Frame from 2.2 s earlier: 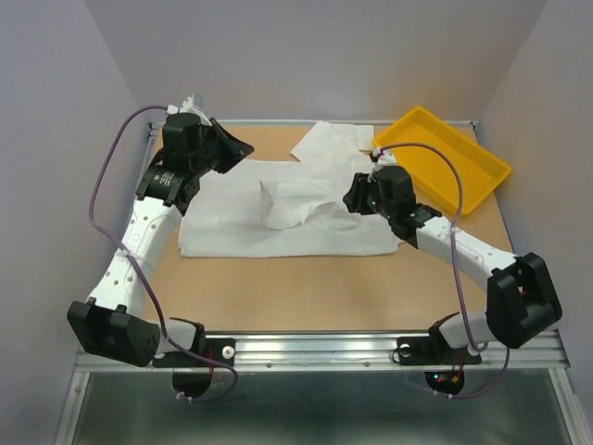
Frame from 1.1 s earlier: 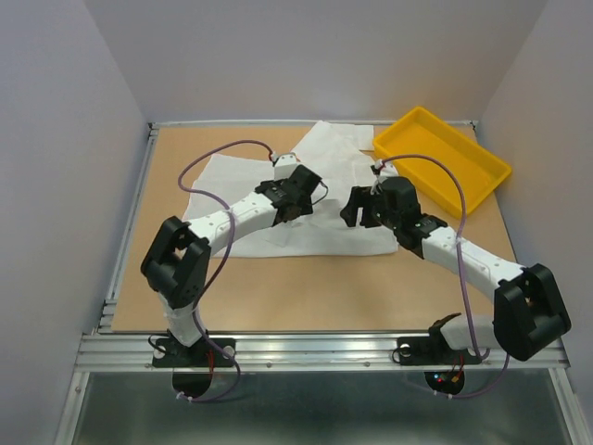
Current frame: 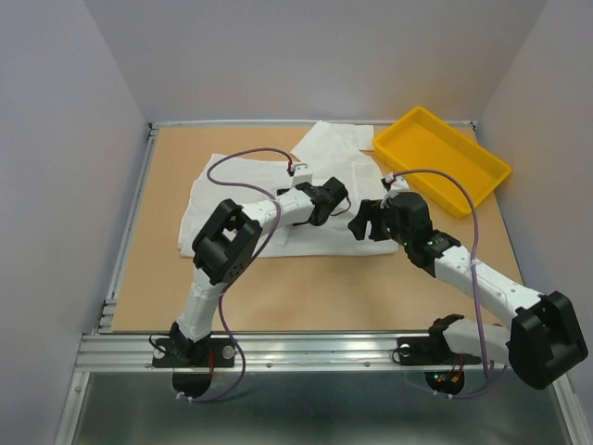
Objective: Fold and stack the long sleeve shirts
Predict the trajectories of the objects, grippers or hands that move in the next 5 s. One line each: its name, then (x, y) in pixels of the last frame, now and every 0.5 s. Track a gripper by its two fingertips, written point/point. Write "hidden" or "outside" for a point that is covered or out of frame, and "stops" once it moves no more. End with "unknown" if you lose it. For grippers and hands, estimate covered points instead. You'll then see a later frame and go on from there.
robot's left gripper: (280, 217)/(296, 214) (283, 215)/(283, 215) (269, 159)/(269, 159) (280, 151)/(280, 151) (286, 151)/(286, 151) (269, 151)/(269, 151) (264, 172)/(264, 172) (248, 202)/(248, 202) (251, 200)/(251, 200) (273, 223)/(273, 223) (243, 202)/(243, 202)
robot's right gripper: (350, 223)/(371, 220) (350, 223)/(371, 221) (343, 201)/(363, 201) (337, 197)/(353, 195) (332, 211)/(347, 205) (326, 215)/(331, 212) (345, 240)/(345, 240) (340, 244)/(347, 241) (348, 223)/(357, 221) (356, 215)/(366, 214) (354, 220)/(365, 219)

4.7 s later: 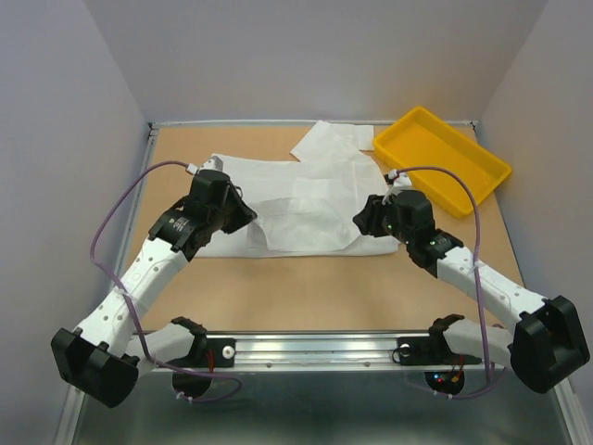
robot's left gripper: (254, 214)/(254, 214) (245, 201)/(245, 201) (220, 205)/(227, 202) (209, 204)/(230, 195) (210, 223)/(223, 213) (209, 219)/(221, 209) (211, 215)/(219, 209) (215, 209)/(215, 209) (210, 194)/(210, 194) (211, 232)/(211, 232) (214, 236)/(214, 236)
robot's right gripper: (355, 216)/(366, 215) (354, 223)/(365, 223) (353, 224)/(363, 224) (350, 225)/(361, 225) (353, 228)/(363, 228) (353, 229)/(363, 228) (353, 231)/(363, 230) (353, 231)/(363, 230) (358, 226)/(367, 227) (360, 226)/(365, 227) (368, 234)/(373, 236)

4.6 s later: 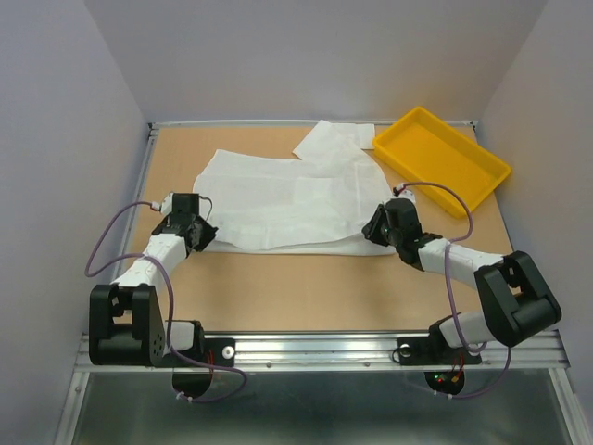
robot's left gripper: (212, 236)/(212, 236) (214, 235)/(214, 235) (216, 197)/(216, 197) (234, 129)/(234, 129) (262, 89)/(262, 89) (266, 76)/(266, 76) (269, 94)/(269, 94) (261, 107)/(261, 107) (259, 114)/(259, 114) (241, 176)/(241, 176) (226, 195)/(226, 195)
robot's right gripper: (365, 228)/(369, 230) (367, 233)/(372, 236) (364, 218)/(367, 220) (366, 204)/(371, 206) (347, 207)/(351, 206) (337, 216)/(340, 216) (337, 204)/(341, 205) (339, 204)/(344, 206) (342, 202)/(347, 204) (344, 203)/(349, 204) (351, 206)/(356, 208)

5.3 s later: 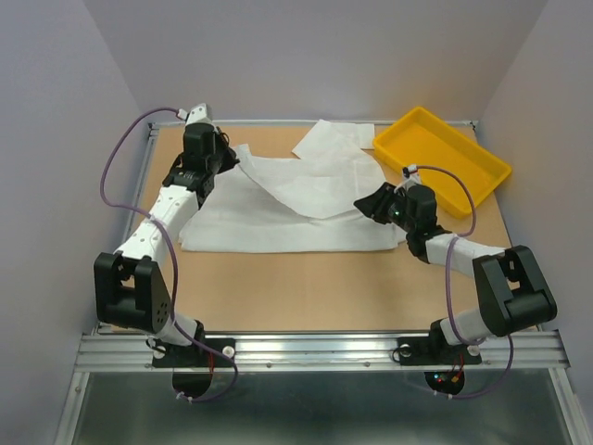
robot's left gripper: (233, 153)/(233, 153) (213, 214)/(213, 214) (202, 236)/(217, 222) (209, 221)/(219, 213) (213, 225)/(223, 218) (211, 230)/(222, 221) (209, 237)/(221, 229) (214, 234)/(215, 233) (207, 226)/(207, 226) (199, 228)/(199, 228) (195, 228)/(195, 228)
robot's right gripper: (354, 202)/(360, 204) (354, 209)/(359, 211) (354, 214)/(359, 216) (350, 206)/(355, 208) (331, 196)/(336, 198) (341, 203)/(346, 205) (350, 225)/(356, 227) (355, 240)/(361, 242) (356, 240)/(362, 242) (355, 240)/(361, 242) (360, 243)/(366, 245)

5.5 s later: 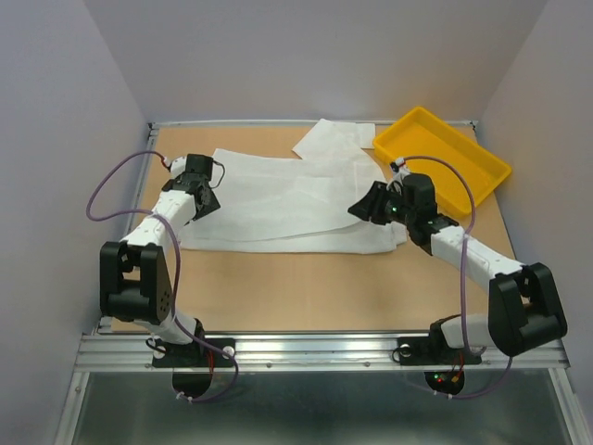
white long sleeve shirt: (299, 196) (300, 196) (302, 197) (305, 210) (309, 227) (310, 233) stops
robot's left gripper: (188, 219)/(207, 210) (211, 213)/(228, 203) (215, 225)/(229, 213) (217, 254)/(229, 239) (202, 227)/(217, 212) (213, 204)/(230, 193) (203, 186)/(223, 180) (210, 191)/(227, 187) (219, 188)/(224, 187) (220, 188)/(220, 188) (208, 186)/(208, 186)
robot's right gripper: (348, 209)/(354, 211) (337, 209)/(343, 212) (352, 224)/(357, 228) (358, 249)/(364, 253) (363, 237)/(372, 240) (366, 204)/(377, 206) (384, 180)/(398, 181) (383, 189)/(397, 190) (381, 193)/(394, 193) (380, 190)/(381, 190) (379, 187)/(379, 187)

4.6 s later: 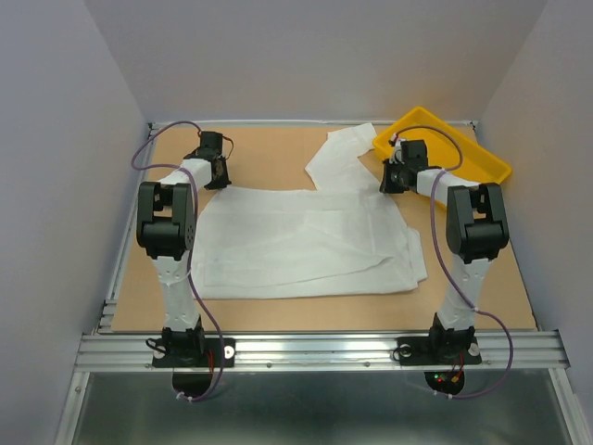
white long sleeve shirt: (309, 233) (305, 232) (303, 235) (304, 243) (305, 245) (305, 245) (305, 245) (306, 248) (307, 252) stops
robot's left gripper: (220, 188)/(220, 188) (206, 184)/(206, 184) (201, 202)/(201, 202) (198, 222)/(199, 222) (185, 224)/(206, 213) (198, 212)/(218, 202) (204, 222)/(223, 214) (199, 227)/(219, 219) (193, 229)/(213, 220) (185, 210)/(212, 198) (179, 217)/(206, 205)
robot's right gripper: (380, 190)/(380, 190) (379, 184)/(379, 184) (381, 198)/(381, 198) (384, 217)/(384, 217) (383, 223)/(389, 225) (364, 200)/(371, 201) (325, 206)/(333, 205) (323, 228)/(331, 226) (334, 242)/(343, 240) (349, 174)/(371, 173) (349, 158)/(365, 160)

